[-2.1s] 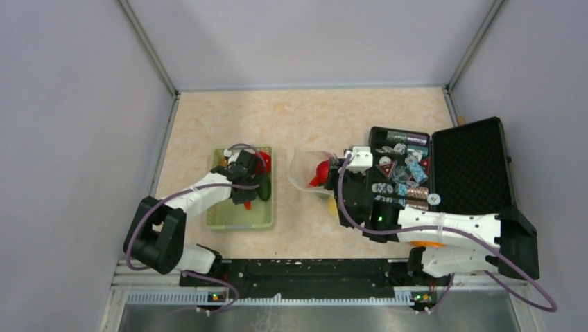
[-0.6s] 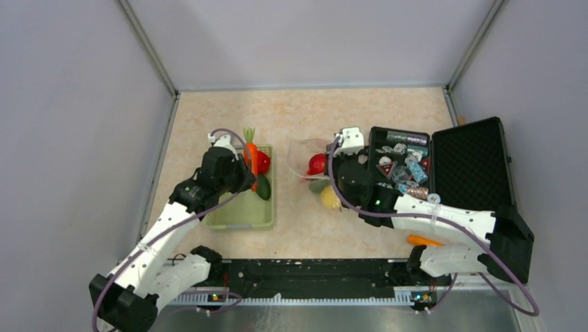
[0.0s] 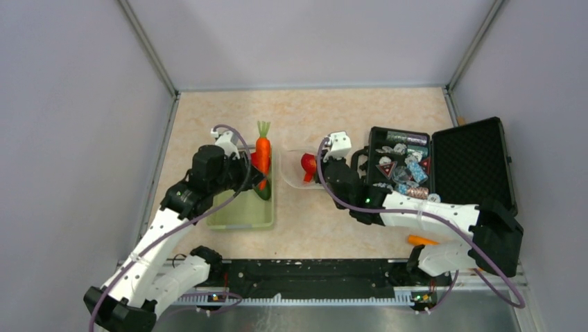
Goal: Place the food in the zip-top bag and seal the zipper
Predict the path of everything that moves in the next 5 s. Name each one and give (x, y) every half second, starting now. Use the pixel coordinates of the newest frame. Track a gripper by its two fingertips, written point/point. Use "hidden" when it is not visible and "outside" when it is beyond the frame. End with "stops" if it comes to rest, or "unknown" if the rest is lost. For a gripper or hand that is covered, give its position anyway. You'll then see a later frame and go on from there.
orange toy carrot: (263, 154) (273, 164) (283, 173) (293, 182) (293, 180) (295, 173) (296, 174) (292, 189) (297, 187) (302, 184) (314, 180)
clear zip-top bag: (308, 172) (308, 171) (308, 170) (308, 170) (306, 172) (306, 168) (306, 169) (298, 185) (306, 182) (312, 178) (311, 174)
red apple: (311, 163) (311, 163) (312, 163) (312, 163) (309, 168) (311, 166) (311, 166) (298, 178) (300, 175) (302, 170) hidden
yellow lemon: hidden hidden hidden hidden hidden hidden hidden (316, 207) (320, 203) (325, 198) hidden
robot's left gripper: (261, 176)/(264, 176) (271, 181)/(274, 181) (275, 202)/(278, 202) (283, 201)/(286, 202) (280, 202)/(283, 202) (290, 187)/(293, 186) (291, 185)/(294, 183) (285, 187)/(298, 178) (276, 182)/(293, 177) (267, 175)/(285, 173) (263, 174)/(282, 171)
robot's right gripper: (316, 156)/(316, 156) (315, 156)/(315, 156) (317, 154)/(317, 154) (316, 155)/(316, 155) (314, 156)/(314, 156) (306, 163)/(306, 162) (303, 164)/(304, 163) (299, 165)/(299, 165) (304, 157)/(305, 157) (305, 154)/(305, 154) (315, 144)/(316, 144)

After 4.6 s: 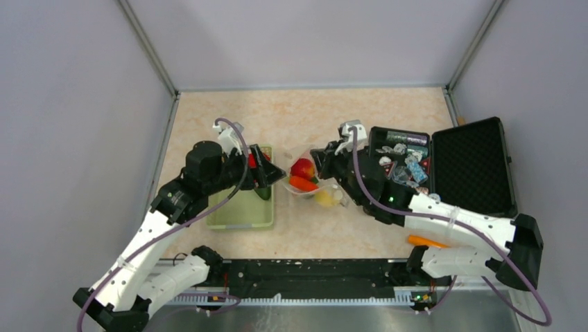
orange toy carrot: (302, 183) (318, 179) (313, 177) (313, 178) (311, 180) (310, 177) (307, 170) (310, 172) (316, 176) (319, 188) (324, 187)
clear zip-top bag: (313, 178) (310, 173) (316, 170) (320, 170) (319, 172) (316, 168) (309, 161) (310, 163) (315, 167) (318, 176) (320, 176)
red apple: (302, 170) hidden (307, 164) (310, 165) (309, 166) (307, 160) (299, 150) (300, 153) (304, 161) (307, 174) (311, 173)
yellow lemon: (326, 196) hidden (332, 187) (337, 184) (335, 187) (328, 187) (311, 186) (314, 182) (323, 178) (332, 184) (339, 186)
robot's left gripper: (266, 175)/(284, 172) (261, 176)/(281, 172) (270, 176)/(288, 173) (279, 175)/(297, 171) (281, 173)/(298, 167) (286, 177)/(293, 175) (286, 152)/(286, 152) (283, 146)/(283, 146) (294, 154)/(294, 154) (260, 172)/(287, 170) (232, 184)/(257, 174)
robot's right gripper: (312, 149)/(312, 149) (301, 157)/(302, 157) (320, 145)/(320, 145) (317, 144)/(317, 144) (314, 148)/(315, 148) (315, 148)/(315, 148) (321, 146)/(321, 146) (337, 140)/(337, 140) (323, 138)/(323, 138) (322, 154)/(322, 154) (328, 147)/(329, 147)

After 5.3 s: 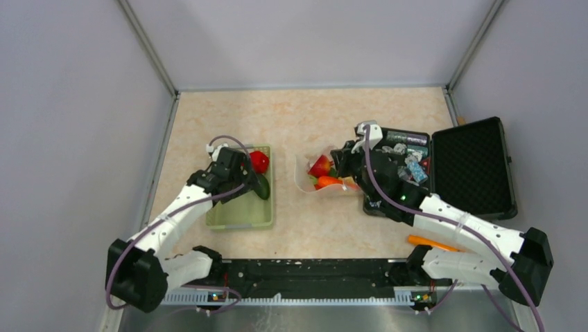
dark green avocado: (260, 186) (261, 186) (260, 187) (256, 187) (258, 176) (278, 170) (300, 177) (308, 181) (312, 183) (316, 182) (318, 181)
robot's left gripper: (235, 195)/(257, 184) (249, 195)/(268, 186) (255, 192)/(266, 187) (252, 193)/(262, 189) (254, 182)/(264, 178) (276, 177)/(284, 175) (300, 186)/(307, 187) (302, 184)/(310, 184) (301, 185)/(311, 184) (292, 179)/(307, 178) (282, 175)/(300, 173)
robot's right gripper: (332, 150)/(332, 150) (330, 152)/(330, 152) (325, 155)/(325, 155) (324, 156)/(325, 155) (324, 155)/(324, 155) (322, 156)/(322, 156) (320, 158)/(320, 157) (313, 159)/(313, 159) (315, 157)/(315, 157) (324, 154)/(324, 154) (329, 155)/(329, 155)

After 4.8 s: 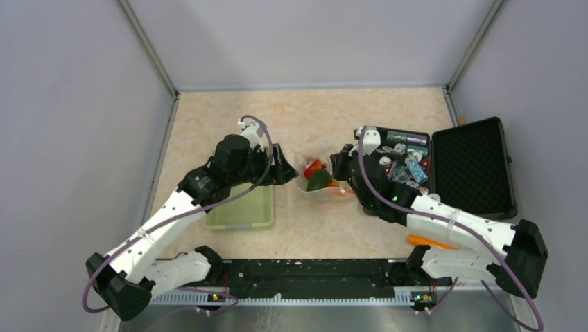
robot's left gripper: (278, 174)/(297, 173) (289, 180)/(295, 179) (291, 159)/(291, 159) (278, 156)/(286, 156) (249, 164)/(274, 160) (221, 178)/(244, 165) (220, 186)/(237, 171) (221, 181)/(234, 165) (225, 181)/(236, 168) (226, 182)/(234, 172) (218, 182)/(234, 164)
robot's right gripper: (331, 155)/(332, 155) (325, 156)/(325, 156) (336, 159)/(337, 159) (339, 144)/(339, 144) (334, 148)/(334, 148) (329, 149)/(329, 149) stops

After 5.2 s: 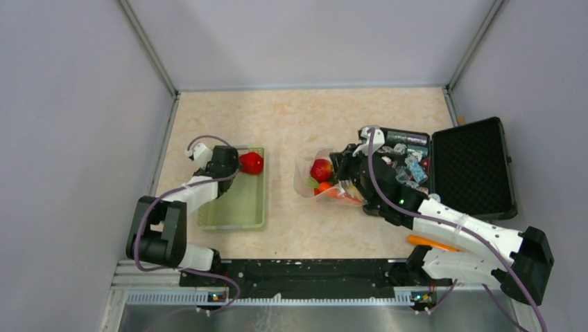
light green basket: (232, 188) (231, 188) (229, 187) (227, 184) (225, 181) (223, 179) (222, 180) (218, 178) (222, 177) (241, 178) (252, 179)
red bell pepper: (250, 163) (249, 163) (247, 162) (245, 160) (243, 157) (242, 155) (240, 155) (236, 154) (238, 153) (253, 154) (261, 154)
robot's left gripper: (217, 183)/(232, 166) (213, 183)/(230, 165) (215, 179)/(224, 170) (221, 169)/(221, 169) (210, 180)/(225, 165) (205, 175)/(221, 160) (203, 169)/(219, 152) (203, 172)/(217, 156) (218, 167)/(218, 167) (260, 175)/(260, 175) (261, 176)/(272, 171)

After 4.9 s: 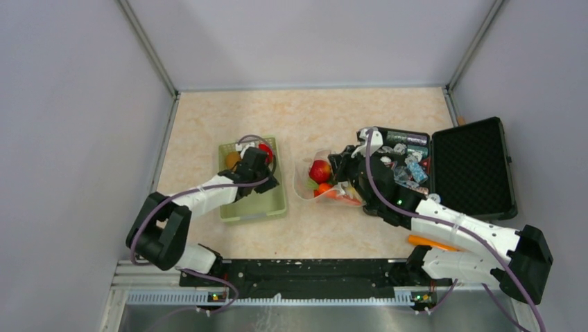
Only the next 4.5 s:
brown toy potato: (233, 161) (235, 164) (232, 166) (231, 165) (233, 161) (259, 156) (284, 169) (302, 179) (307, 177) (309, 177)
robot's left gripper: (275, 184)/(277, 182) (224, 161)/(243, 149) (221, 168)/(240, 155) (221, 170)/(237, 156) (225, 167)/(238, 157) (251, 154)/(264, 149) (276, 162)/(283, 166) (298, 176)/(305, 180) (302, 174)/(315, 175) (300, 175)/(315, 176)

